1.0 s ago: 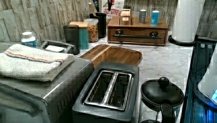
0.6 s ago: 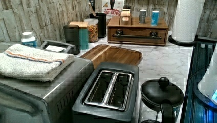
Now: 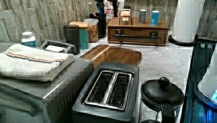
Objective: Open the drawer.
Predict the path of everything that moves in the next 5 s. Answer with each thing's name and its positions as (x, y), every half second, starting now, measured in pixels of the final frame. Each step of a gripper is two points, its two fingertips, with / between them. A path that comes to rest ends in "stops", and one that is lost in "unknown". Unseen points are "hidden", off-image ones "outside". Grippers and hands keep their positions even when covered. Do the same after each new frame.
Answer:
robot gripper: (102, 17)/(116, 17) (120, 24)/(123, 21) (125, 22)/(127, 19) (129, 21)/(131, 17) (131, 26)/(133, 21) (134, 34)/(135, 29) (135, 41)/(136, 35) (135, 43)/(137, 37) (135, 45)/(136, 38) (136, 46)/(136, 40) (136, 49)/(136, 43)

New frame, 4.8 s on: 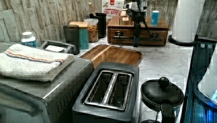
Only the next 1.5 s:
wooden drawer with metal handle: (137, 37) (137, 39) (137, 41) (138, 43)
robot gripper: (136, 47)/(136, 41) (136, 52)/(137, 45) (137, 56)/(137, 50) (137, 60)/(137, 53)

